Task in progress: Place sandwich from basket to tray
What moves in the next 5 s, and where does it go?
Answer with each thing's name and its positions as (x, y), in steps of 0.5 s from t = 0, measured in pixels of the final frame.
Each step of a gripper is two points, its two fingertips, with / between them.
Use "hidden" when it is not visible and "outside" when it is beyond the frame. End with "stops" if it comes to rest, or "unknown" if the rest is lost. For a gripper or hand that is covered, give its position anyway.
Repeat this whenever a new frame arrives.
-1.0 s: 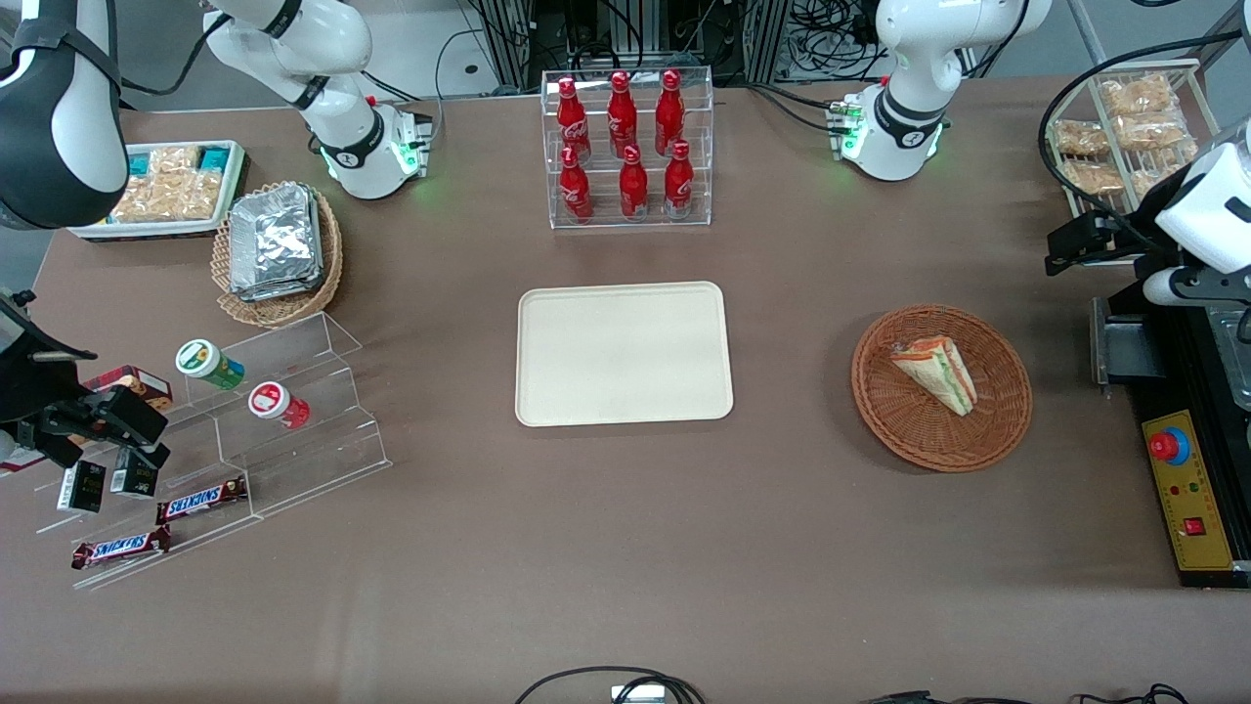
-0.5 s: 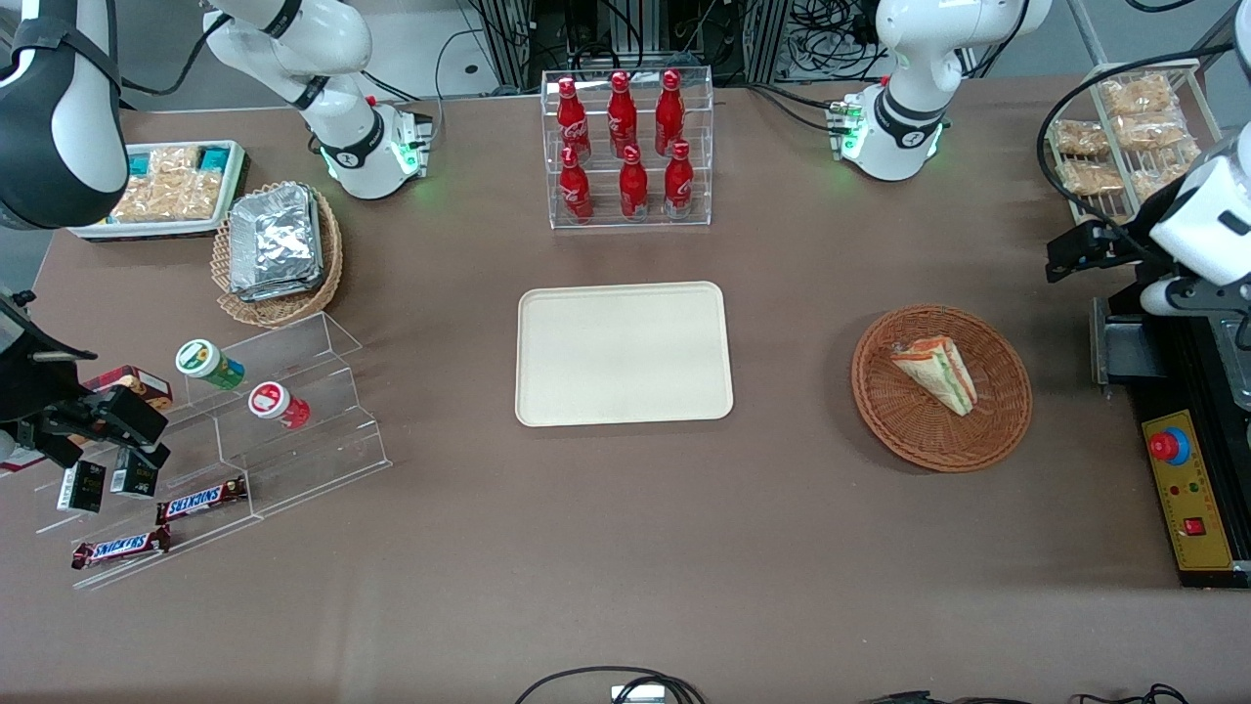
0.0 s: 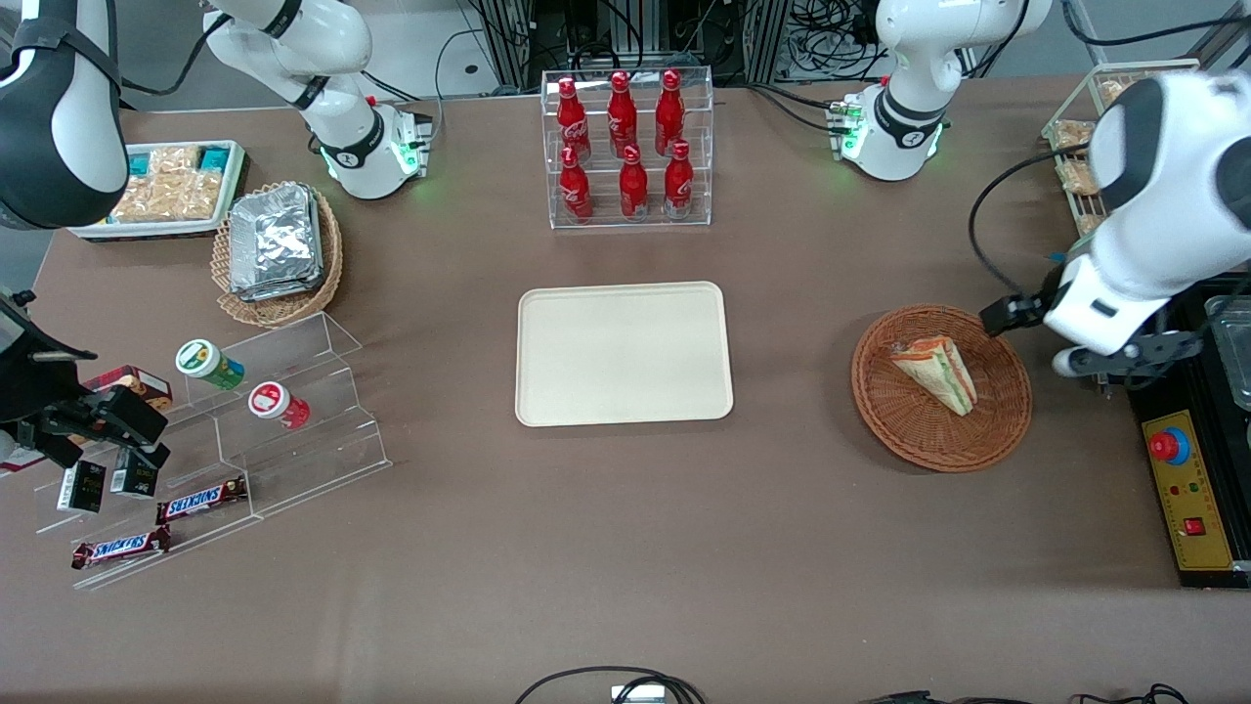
wrapped triangular sandwich: (938, 372) (938, 372) (938, 372) (938, 372) (938, 372) (945, 371) (968, 370) (943, 375) (854, 369) (771, 353) (708, 340)
gripper: (993, 331)/(1062, 318) (951, 357)/(1003, 331) (938, 365)/(982, 334) (923, 375)/(961, 344) (917, 378)/(951, 348) (927, 373)/(940, 360) (954, 365)/(962, 358) (942, 361)/(953, 354) (835, 345)/(848, 342) (758, 328)/(771, 328) (696, 309)/(707, 310)

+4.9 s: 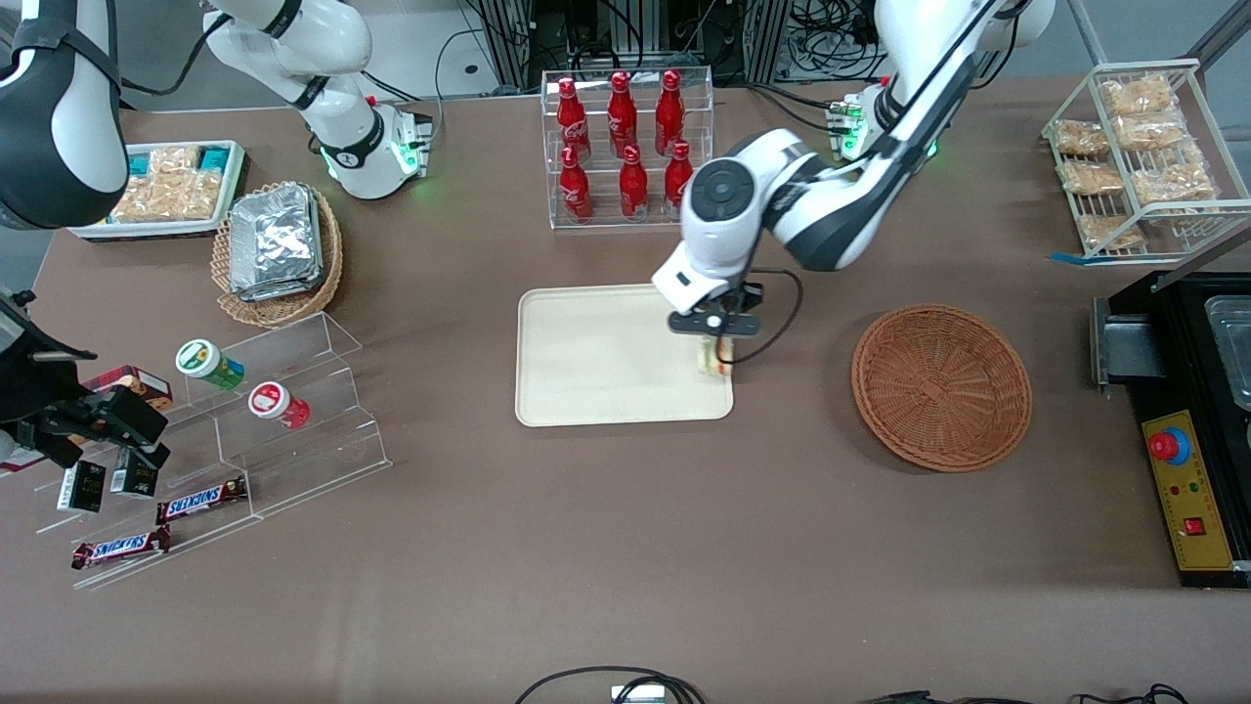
wrapped triangular sandwich: (713, 340) (695, 339) stops
gripper: (710, 313)/(722, 314) (681, 317)/(691, 318) (680, 323)/(689, 323) (666, 320)/(700, 321) (660, 343)/(712, 337) (738, 391)/(792, 370) (823, 396)/(880, 364) (925, 373)/(992, 348) (1023, 310)/(1102, 296) (1059, 285)/(1146, 283) (1041, 278)/(1124, 287)

